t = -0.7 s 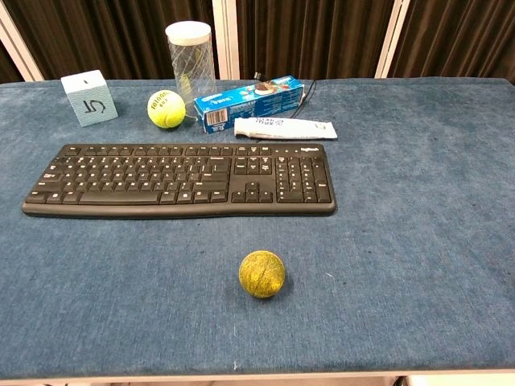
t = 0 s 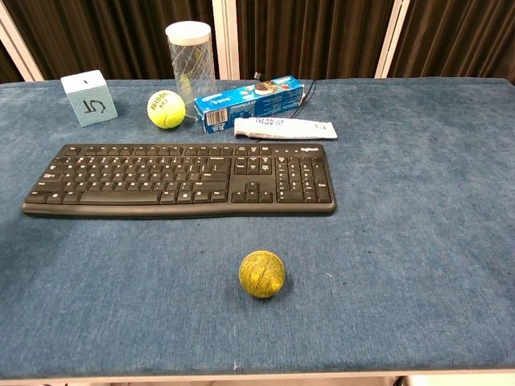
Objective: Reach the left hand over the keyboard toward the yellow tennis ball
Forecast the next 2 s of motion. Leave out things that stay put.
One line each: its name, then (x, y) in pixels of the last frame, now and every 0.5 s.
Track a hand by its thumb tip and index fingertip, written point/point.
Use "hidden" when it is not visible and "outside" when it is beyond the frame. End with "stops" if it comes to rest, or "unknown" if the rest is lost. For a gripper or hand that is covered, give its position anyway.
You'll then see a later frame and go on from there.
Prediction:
left robot hand: outside (85, 136)/(145, 116) (99, 148)/(153, 130) (117, 162)/(163, 147) (113, 144)/(159, 126)

